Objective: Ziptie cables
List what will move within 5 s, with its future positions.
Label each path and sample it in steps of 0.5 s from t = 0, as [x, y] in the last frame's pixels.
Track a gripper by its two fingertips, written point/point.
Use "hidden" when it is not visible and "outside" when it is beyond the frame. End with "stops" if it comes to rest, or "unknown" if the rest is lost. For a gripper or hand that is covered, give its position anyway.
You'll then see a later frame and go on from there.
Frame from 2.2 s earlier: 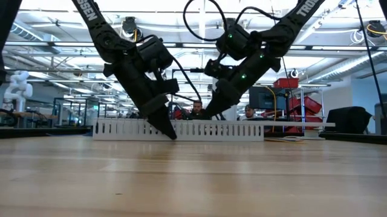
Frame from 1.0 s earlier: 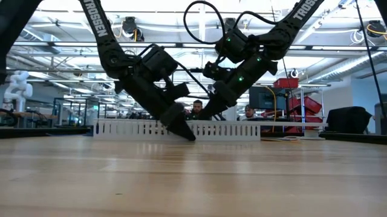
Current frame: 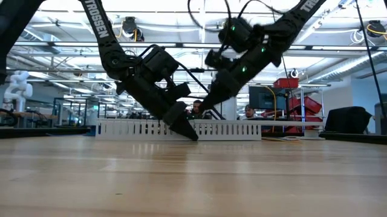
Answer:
white slotted cable duct: [178, 130] [178, 130] [175, 130] [171, 130] [172, 130] [173, 130] [173, 130] [173, 130] [173, 130] [172, 130] [170, 130]
long white duct cover: [242, 122] [242, 122] [236, 122] [230, 122] [230, 122] [233, 122] [235, 122] [234, 122] [235, 122] [233, 122] [230, 122]
robot's left gripper: [189, 148]/[193, 150] [189, 148]/[193, 151] [189, 147]/[194, 150] [181, 118]/[182, 117] [176, 134]/[179, 136] [179, 131]/[184, 133] [179, 132]/[181, 134] [177, 133]/[180, 135] [178, 133]/[180, 135] [168, 138]/[171, 141] [167, 138]/[169, 141]
robot's right gripper: [198, 109]/[198, 109] [208, 120]/[208, 120] [197, 126]/[197, 126] [198, 127]/[198, 127] [198, 127]/[198, 127] [196, 126]/[196, 126] [194, 124]/[194, 124] [180, 121]/[180, 121] [192, 119]/[192, 119] [191, 125]/[191, 125] [191, 126]/[191, 126]

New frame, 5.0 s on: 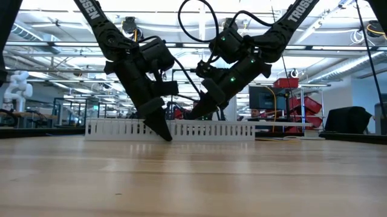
white slotted cable duct: [170, 130] [172, 130] [172, 130] [173, 130] [176, 130] [182, 130] [183, 130] [182, 130] [177, 128] [178, 130] [183, 128]
long white duct cover: [230, 122] [231, 122] [226, 122] [227, 122] [235, 122] [250, 121] [254, 120] [249, 121] [241, 121] [240, 122] [246, 121]
bundle of colored wires: [201, 137] [203, 137] [203, 137] [203, 137] [206, 137] [213, 137] [220, 137] [219, 137] [215, 136] [215, 137] [220, 135]
robot's left gripper: [167, 138]/[169, 141] [169, 136]/[171, 139] [170, 136]/[171, 139] [170, 137]/[171, 140] [171, 137]/[170, 141] [173, 139]/[169, 140] [174, 139]/[170, 140] [174, 139]/[170, 140] [170, 129]/[167, 128] [174, 136]/[172, 136] [178, 133]/[176, 134]
robot's right gripper: [191, 126]/[191, 126] [189, 124]/[189, 124] [167, 128]/[167, 128] [180, 105]/[180, 105] [199, 115]/[199, 115] [195, 111]/[195, 111] [192, 110]/[192, 110] [192, 128]/[192, 128] [190, 128]/[190, 128] [179, 135]/[179, 135] [175, 108]/[175, 108]

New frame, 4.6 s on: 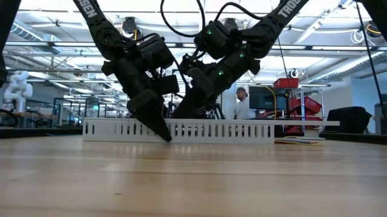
long white duct cover: [241, 122] [247, 121] [244, 121] [241, 122] [239, 122] [241, 122] [250, 121] [247, 121] [245, 122] [242, 122] [238, 122]
robot's left gripper: [174, 136]/[172, 136] [178, 133]/[176, 133] [178, 134]/[176, 134] [176, 135]/[174, 136] [182, 128]/[180, 130] [155, 132]/[151, 136] [156, 129]/[152, 131] [156, 126]/[153, 127] [160, 133]/[158, 134] [158, 135]/[157, 136] [158, 136]/[156, 137]
robot's right gripper: [177, 137]/[177, 137] [175, 96]/[175, 96] [186, 105]/[186, 105] [185, 123]/[185, 123] [186, 125]/[186, 125] [186, 125]/[186, 125] [188, 126]/[188, 126] [189, 127]/[189, 127] [190, 127]/[190, 127] [171, 131]/[171, 131] [176, 99]/[176, 99]

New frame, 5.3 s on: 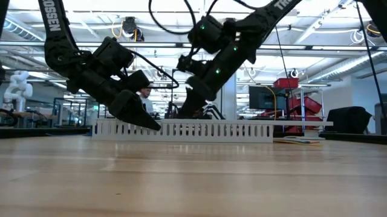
long white duct cover: [238, 122] [232, 122] [231, 122] [230, 122] [229, 122] [227, 122] [229, 122] [230, 122] [229, 122] [225, 122] [224, 122]
robot's left gripper: [157, 136]/[156, 137] [157, 137]/[155, 138] [154, 135]/[152, 137] [151, 135]/[148, 139] stops
robot's right gripper: [178, 117]/[178, 117] [162, 125]/[162, 125] [163, 131]/[163, 131] [162, 130]/[162, 130] [170, 103]/[170, 103] [162, 120]/[162, 120] [154, 97]/[154, 97] [189, 101]/[189, 101] [183, 119]/[183, 119] [178, 101]/[178, 101] [185, 118]/[185, 118]

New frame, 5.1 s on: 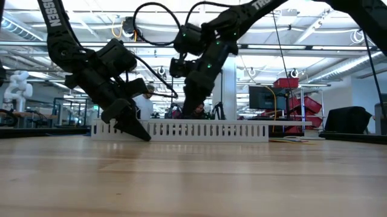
white slotted cable duct: [180, 130] [180, 130] [180, 130] [181, 130] [183, 130] [185, 129] [185, 130] [186, 130] [188, 130] [191, 130] [192, 130]
bundle of colored wires: [215, 137] [214, 137] [215, 137] [215, 137] [217, 136] [218, 136] [218, 136] [218, 137] [220, 137] [222, 137] [224, 137]
robot's left gripper: [151, 137]/[149, 139] [151, 137]/[149, 139] [151, 137]/[149, 139] [151, 137]/[149, 139] [153, 135]/[149, 139] [155, 132]/[152, 136] [158, 130]/[157, 132] [142, 136]/[140, 140] [144, 138]/[143, 141] [147, 142]/[146, 145] [148, 142]/[146, 145]
robot's right gripper: [181, 122]/[181, 122] [164, 102]/[164, 102] [208, 104]/[208, 104] [248, 86]/[248, 86] [203, 103]/[203, 103] [168, 114]/[168, 114] [173, 119]/[173, 119] [175, 122]/[175, 122] [174, 123]/[174, 123] [160, 123]/[160, 123] [168, 116]/[168, 116]

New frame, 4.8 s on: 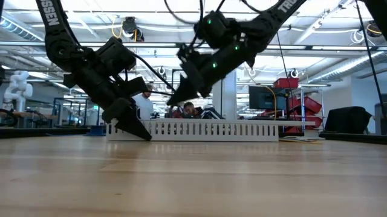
long white duct cover: [230, 122] [230, 122] [233, 122] [233, 122] [230, 122] [229, 122] [226, 122] [226, 122] [224, 122] [217, 122] [213, 122]
robot's right gripper: [166, 104]/[166, 104] [158, 128]/[158, 128] [169, 90]/[169, 90] [176, 110]/[176, 110] [161, 118]/[161, 118] [168, 105]/[168, 105] [152, 121]/[152, 121] [153, 102]/[153, 102] [159, 118]/[159, 118] [159, 110]/[159, 110] [159, 127]/[159, 127]

